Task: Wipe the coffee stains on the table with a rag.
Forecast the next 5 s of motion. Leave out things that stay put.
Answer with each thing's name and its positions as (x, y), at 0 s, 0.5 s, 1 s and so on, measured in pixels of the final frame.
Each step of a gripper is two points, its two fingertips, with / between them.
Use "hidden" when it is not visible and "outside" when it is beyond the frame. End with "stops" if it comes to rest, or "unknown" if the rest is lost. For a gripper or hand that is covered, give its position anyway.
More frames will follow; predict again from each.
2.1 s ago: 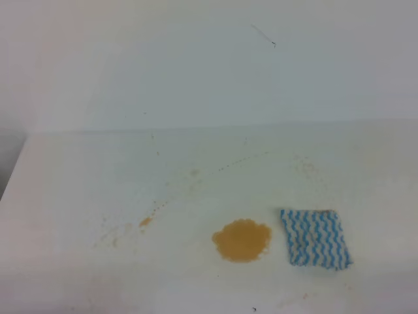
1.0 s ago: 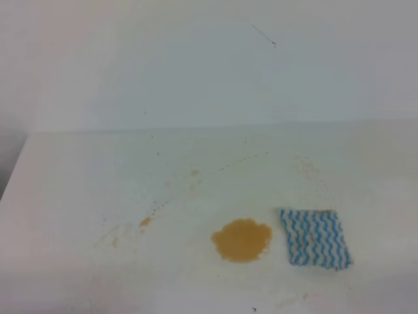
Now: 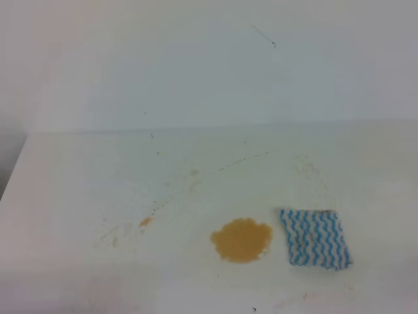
blue and white wavy-striped rag: (316, 239) (316, 239) (316, 239) (316, 239) (316, 239) (316, 239) (316, 239) (315, 237) (303, 228) (255, 221) (218, 242)
robot's right gripper: outside outside outside outside outside (333, 211)/(368, 200) (292, 236)/(345, 222) (299, 243)/(330, 234) (292, 214)/(297, 212) (249, 222)/(253, 220) (205, 253)/(209, 250)

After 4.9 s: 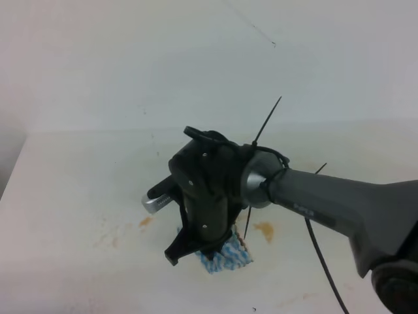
blue and white wavy-striped rag: (217, 245) (221, 234) (248, 217) (257, 219) (298, 248) (315, 226) (325, 243) (332, 257) stops
robot's right gripper: (211, 252)/(214, 249) (218, 238)/(222, 237) (243, 221)/(246, 220) (253, 224)/(257, 223) (290, 247)/(293, 246) (313, 225)/(317, 224) (326, 244)/(360, 234) (338, 213)/(400, 197) outside outside outside

